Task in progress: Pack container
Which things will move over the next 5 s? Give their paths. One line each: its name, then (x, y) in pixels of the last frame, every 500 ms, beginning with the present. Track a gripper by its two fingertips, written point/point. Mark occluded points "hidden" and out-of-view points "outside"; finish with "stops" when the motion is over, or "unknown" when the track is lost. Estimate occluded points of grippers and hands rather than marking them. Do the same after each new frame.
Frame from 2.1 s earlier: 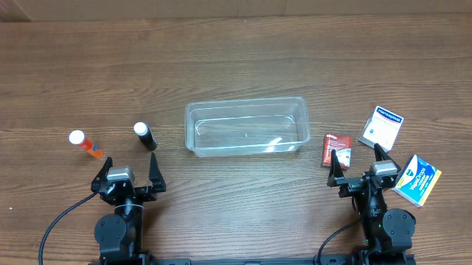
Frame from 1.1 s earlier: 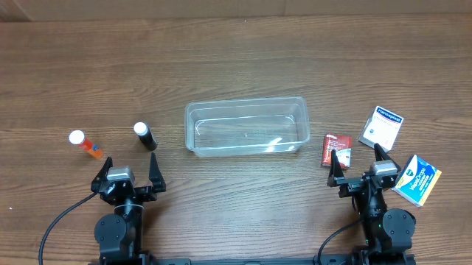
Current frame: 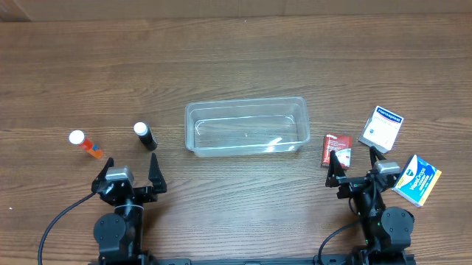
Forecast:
dark bottle with white cap: (145, 136) (145, 136) (145, 136) (145, 136) (145, 136) (146, 128) (180, 109) (200, 112) (202, 122) stops
left gripper: (111, 158)/(153, 153) (106, 157)/(147, 151) (105, 150)/(144, 144) (122, 122)/(153, 118) (133, 132)/(150, 127) (132, 124)/(149, 119) (168, 104)/(185, 102) (191, 107)/(208, 107) (192, 116)/(209, 117) (193, 115)/(210, 116) (186, 104)/(217, 106)
right gripper: (332, 151)/(372, 146) (341, 142)/(379, 146) (348, 135)/(383, 145) stops

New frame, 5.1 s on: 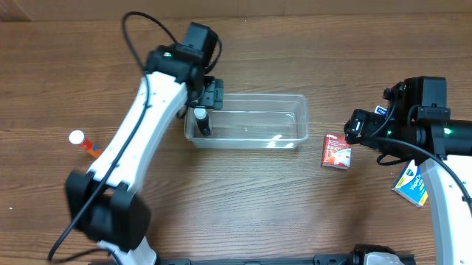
orange tube with white cap: (86, 144) (86, 144) (86, 144) (86, 144) (86, 144) (111, 129) (167, 102) (196, 123) stops
left gripper: (184, 102)/(219, 103) (131, 122)/(164, 114) (77, 142)/(108, 126) (67, 146)/(90, 132) (71, 146)/(87, 135) (96, 131)/(111, 121) (153, 105)/(169, 97) (186, 117)/(205, 117) (186, 120)/(205, 119) (183, 122)/(208, 121) (157, 122)/(188, 119)
right gripper: (347, 131)/(383, 141) (347, 131)/(383, 141) (347, 131)/(383, 141) (347, 131)/(383, 141) (347, 131)/(383, 141) (347, 131)/(383, 141) (347, 131)/(383, 141) (347, 131)/(383, 141) (347, 131)/(383, 141) (347, 131)/(383, 141) (358, 125)/(393, 139)

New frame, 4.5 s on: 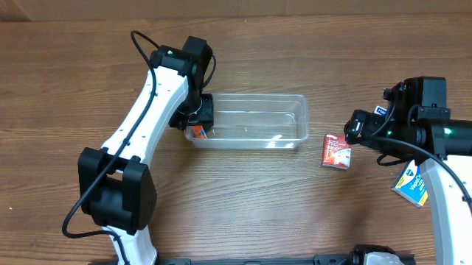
white Hansaplast box: (381, 129) (381, 129) (381, 129) (381, 129) (381, 129) (383, 121) (347, 101) (316, 101) (297, 115) (281, 125) (281, 126)
left gripper: (182, 122)/(209, 121) (155, 122)/(187, 118) (128, 122)/(164, 115) (120, 122)/(158, 113) stops
right gripper: (347, 131)/(383, 141) (358, 124)/(394, 139) (369, 118)/(406, 137) (371, 119)/(405, 137) (368, 124)/(398, 139) (369, 118)/(398, 131) (333, 106)/(363, 113) (301, 109)/(331, 112) (282, 119)/(312, 121) (266, 125)/(298, 128) (269, 103)/(305, 108)

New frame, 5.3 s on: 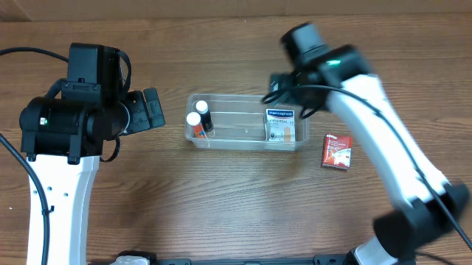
blue and yellow VapoDrops box: hidden (417, 180) (417, 180) (416, 180) (415, 179) (413, 177) (413, 174) (397, 154) (342, 107) (275, 96) (257, 109)
right gripper: (271, 88)/(310, 95) (408, 100)/(442, 133) (419, 148)/(448, 186) (403, 163)/(435, 194) (397, 169)/(428, 193) (397, 168)/(426, 189) (398, 165)/(427, 185) (383, 148)/(412, 166) (325, 114)/(358, 119) (260, 102)/(292, 104) (241, 110)/(272, 111)

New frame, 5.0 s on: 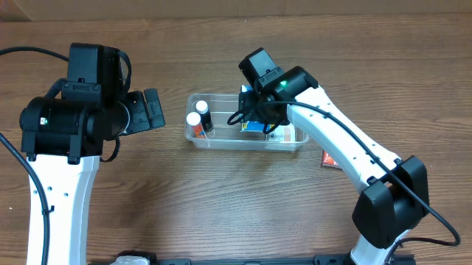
blue and yellow VapoDrops box: (256, 110) (256, 120) (256, 121) (255, 121) (254, 122) stops
right gripper: (240, 110)/(271, 112) (240, 121)/(273, 123) (239, 123)/(272, 125) (238, 124)/(271, 125) (238, 124)/(275, 127) (243, 124)/(285, 129) (310, 110)/(352, 123) (316, 131)/(360, 143) (316, 140)/(359, 150) (319, 144)/(360, 151) (321, 145)/(354, 151)

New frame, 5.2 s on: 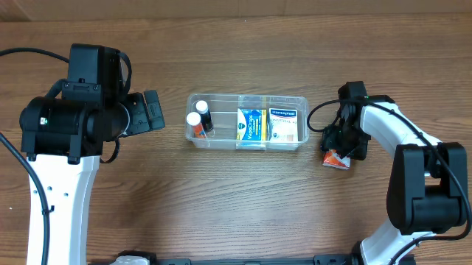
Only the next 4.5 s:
small red box: (337, 152) (339, 154) (297, 83) (226, 116) (225, 120) (223, 124) (222, 125) stops
right gripper: (322, 146)/(352, 151) (324, 147)/(353, 152) (285, 82)/(313, 85) (213, 113)/(240, 114) (211, 118)/(239, 119) (209, 122)/(238, 124) (207, 123)/(239, 126) (208, 124)/(235, 127) (230, 112)/(259, 119) (339, 54)/(376, 74)

